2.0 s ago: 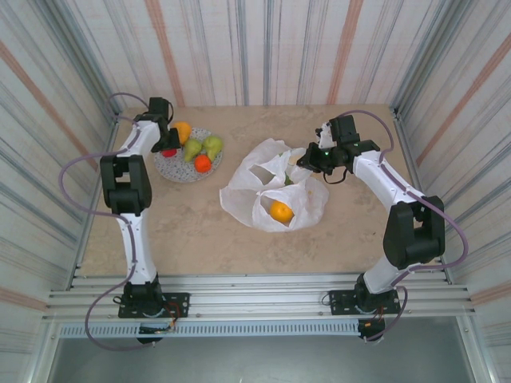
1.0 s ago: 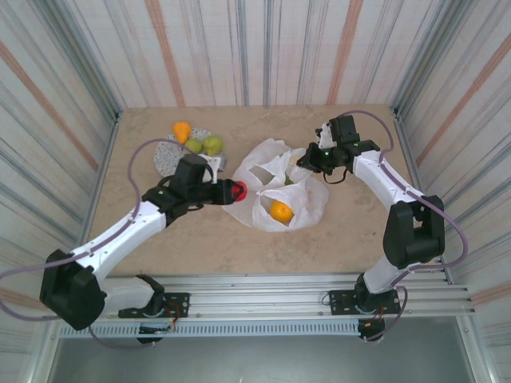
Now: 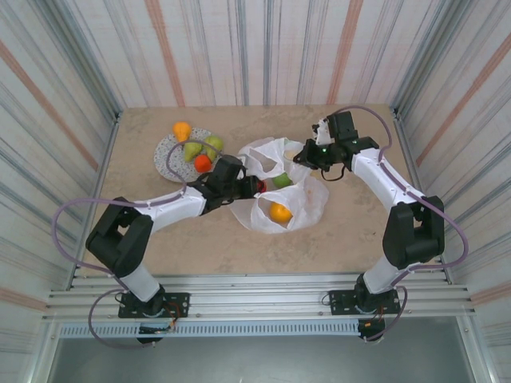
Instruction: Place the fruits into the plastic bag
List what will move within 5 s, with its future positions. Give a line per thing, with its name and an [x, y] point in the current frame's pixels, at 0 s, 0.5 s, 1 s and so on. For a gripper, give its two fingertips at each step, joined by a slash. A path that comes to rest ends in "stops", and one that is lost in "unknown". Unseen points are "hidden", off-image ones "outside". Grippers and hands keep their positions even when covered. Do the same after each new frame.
red apple: [258, 186] [262, 175] [272, 176] [270, 175] stops
robot's left gripper: [250, 186]/[262, 185] [252, 176]/[265, 171] [259, 171]/[274, 165] [255, 178]/[272, 174] [246, 182]/[263, 183] [212, 167]/[231, 168] [170, 161]/[190, 150] [187, 168]/[206, 157] [194, 169]/[213, 158] [196, 169]/[213, 159] [198, 167]/[210, 160]

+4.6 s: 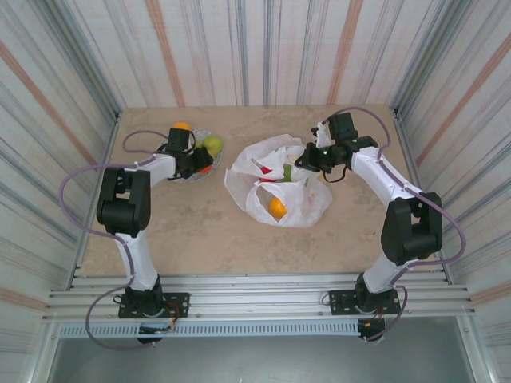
red-orange tangerine: [204, 164] [204, 164] [197, 162] [209, 167] [235, 184] hidden hidden hidden hidden [294, 187] [294, 187]
robot's left gripper: [196, 169]/[212, 160] [198, 167]/[210, 160] [193, 167]/[204, 160] [206, 169]/[218, 166] [230, 186]/[242, 187] [278, 196]/[289, 200] [289, 190]/[302, 193] [289, 188]/[306, 191] [284, 187]/[303, 191] [265, 194]/[284, 199] [248, 181]/[268, 188]
robot's right gripper: [296, 164]/[296, 164] [295, 164]/[295, 164] [295, 164]/[295, 164] [295, 165]/[296, 165] [293, 162]/[293, 162] [291, 162]/[291, 162] [292, 156]/[292, 156] [291, 155]/[291, 155] [293, 155]/[293, 155] [297, 157]/[297, 157] [297, 158]/[297, 158]

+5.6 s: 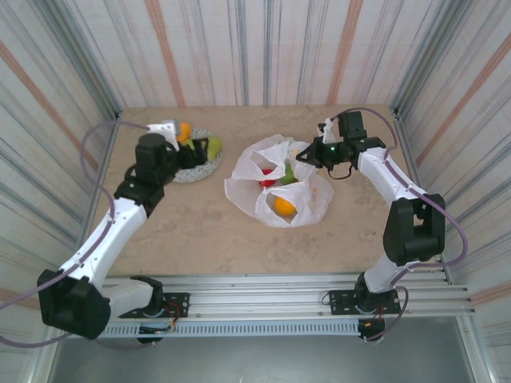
orange pear: [182, 132] [182, 132] [182, 132] [183, 132] [184, 132] [182, 132] [173, 125] [189, 138] [228, 171] hidden hidden
robot's left gripper: [181, 145]/[207, 141] [166, 143]/[190, 133] [165, 135]/[189, 129] [170, 132]/[192, 127] [173, 133]/[192, 128] [174, 131]/[189, 127] [164, 125]/[180, 120] [172, 127]/[188, 120] [236, 171]/[251, 174] [263, 191]/[276, 198] [261, 169]/[278, 173]

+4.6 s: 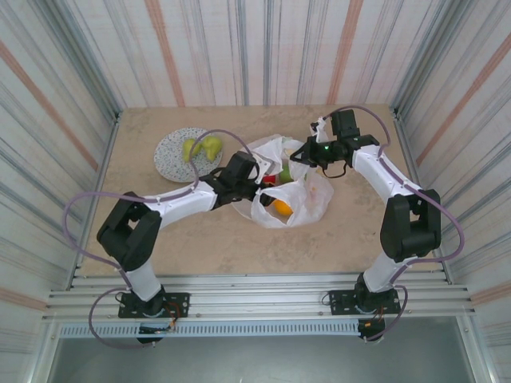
orange pear: hidden hidden hidden hidden hidden [266, 186] [266, 186] [270, 187] [284, 193] [285, 195] [280, 196]
white plastic bag: [281, 183] [283, 180] [284, 178] [284, 178] [285, 178] [285, 179] [285, 178] [289, 177] [299, 174] [298, 178] [289, 186]
yellow-orange citrus fruit: [284, 205] [283, 204] [283, 203] [283, 203] [282, 202] [282, 201] [282, 201] [286, 201] [299, 203] [302, 208] [300, 212]
robot's left gripper: [265, 187]/[279, 194] [261, 165]/[278, 167] [262, 157]/[279, 156] [264, 158]/[285, 156] [259, 167]/[281, 166] [252, 177]/[273, 179] [220, 180]/[241, 179] [235, 185]/[241, 184] [278, 185]/[278, 185] [265, 186]/[271, 187] [222, 162]/[243, 167]
robot's right gripper: [291, 158]/[291, 158] [290, 158]/[290, 158] [290, 159]/[290, 159] [291, 159]/[291, 159] [294, 158]/[294, 158] [295, 158]/[295, 158] [295, 158]/[295, 158] [297, 158]/[297, 158] [312, 144]/[312, 144] [310, 153]/[310, 153] [301, 151]/[301, 151]

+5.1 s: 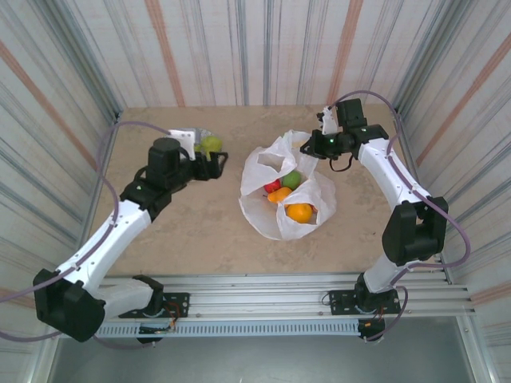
green pear: [191, 149] hidden [190, 149] [188, 149] [183, 147] [186, 135] [215, 147] [255, 173] [285, 191] hidden hidden
robot's left gripper: [202, 155]/[226, 156] [169, 154]/[196, 151] [175, 152]/[200, 152] [178, 149]/[198, 148] [176, 148]/[190, 146] [173, 128]/[187, 123] [223, 154]/[236, 156] [268, 189]/[280, 199] [282, 194]/[292, 206] [269, 166]/[282, 177] [266, 162]/[280, 175]

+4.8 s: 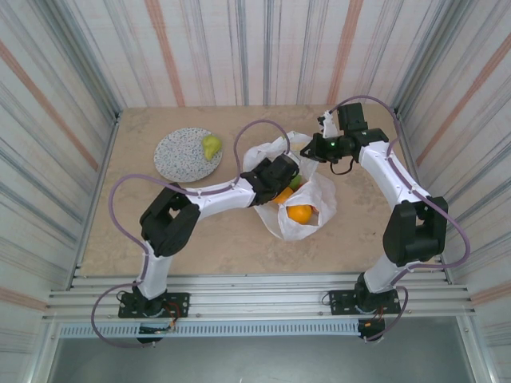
green pear: [212, 146] [212, 146] [212, 146] [212, 146] [212, 146] [212, 146] [212, 146] [212, 146] [210, 142] [205, 133] [202, 125]
robot's left gripper: [266, 164]/[279, 176] [265, 164]/[281, 178] [270, 183]/[283, 198] [262, 180]/[275, 194] [216, 151]/[235, 157] [186, 160]/[209, 153] [199, 156]/[221, 148] [199, 147]/[221, 142] [202, 146]/[222, 143] [203, 145]/[219, 143] [194, 113]/[211, 110]

